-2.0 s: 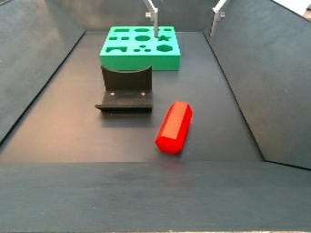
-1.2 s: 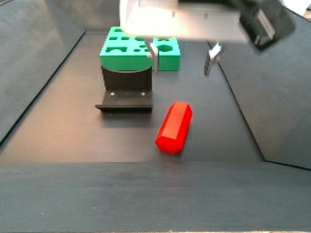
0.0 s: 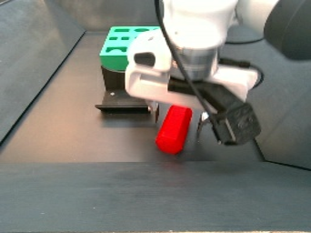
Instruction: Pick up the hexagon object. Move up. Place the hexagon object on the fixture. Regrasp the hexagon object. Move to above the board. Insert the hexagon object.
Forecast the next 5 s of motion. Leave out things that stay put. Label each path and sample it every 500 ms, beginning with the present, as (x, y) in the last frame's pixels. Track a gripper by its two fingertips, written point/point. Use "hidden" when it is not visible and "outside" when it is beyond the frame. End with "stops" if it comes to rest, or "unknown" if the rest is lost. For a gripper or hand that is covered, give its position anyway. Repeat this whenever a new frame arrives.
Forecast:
red hexagonal prism: (174, 127) (175, 128) (176, 126) (176, 122) (178, 103) (180, 81) (182, 59) (170, 52) (151, 49) (137, 38) (126, 26)
gripper: (158, 121)/(196, 128) (168, 125)/(185, 128) (168, 124)/(185, 127) (169, 121)/(185, 125) (169, 107)/(187, 111) (170, 91)/(189, 95) (172, 62)/(195, 66) (161, 52)/(181, 54) (143, 59)/(160, 60) (118, 25)/(137, 26) (115, 22)/(134, 23)

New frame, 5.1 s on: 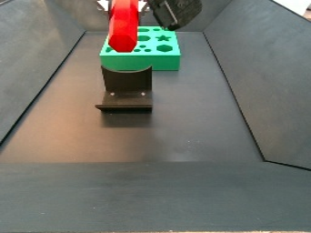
red hexagonal prism: (123, 24) (124, 42) (125, 71) (123, 81) stops
gripper: (115, 22)/(134, 22) (116, 37)/(134, 37) (117, 72)/(133, 71) (117, 79)/(132, 78) (106, 75)/(140, 75) (100, 50)/(138, 50) (99, 24)/(139, 24) (102, 6)/(142, 5) (102, 9)/(143, 6) (102, 9)/(144, 7) (103, 8)/(145, 7)

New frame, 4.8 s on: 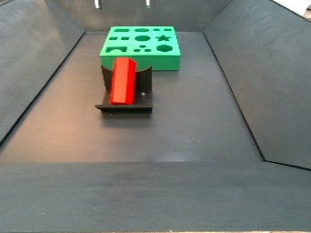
red hexagonal prism: (123, 81) (123, 81) (123, 81) (123, 81) (123, 81) (123, 81) (123, 81) (126, 81) (126, 68) (125, 46) (122, 14)
gripper: (103, 9)/(145, 7) (103, 8)/(146, 6) (105, 7)/(149, 3) (104, 7)/(148, 3) (106, 34)/(147, 32) (109, 60)/(146, 58) (110, 75)/(146, 73) (117, 74)/(139, 73) (119, 60)/(136, 59) (117, 38)/(136, 37) (113, 5)/(135, 5)

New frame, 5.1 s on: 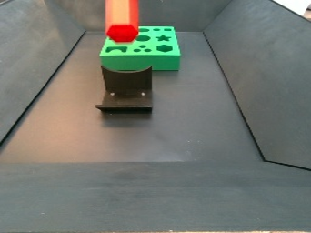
red hexagonal prism: (122, 7) (121, 0) hidden hidden hidden hidden hidden hidden hidden (169, 0) (168, 0)

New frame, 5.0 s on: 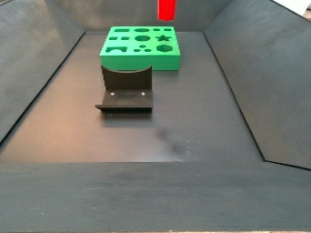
red hexagonal prism: (168, 0) (169, 8) (170, 18) (168, 22) (166, 26) (165, 28) (166, 30) (165, 31) (164, 31) (165, 33) (165, 37)
gripper: outside outside (163, 10)/(175, 12) (161, 15)/(174, 18) (160, 18)/(172, 20) (157, 20)/(170, 22) (159, 22)/(171, 24) (158, 23)/(170, 26) (156, 24)/(169, 26) stops

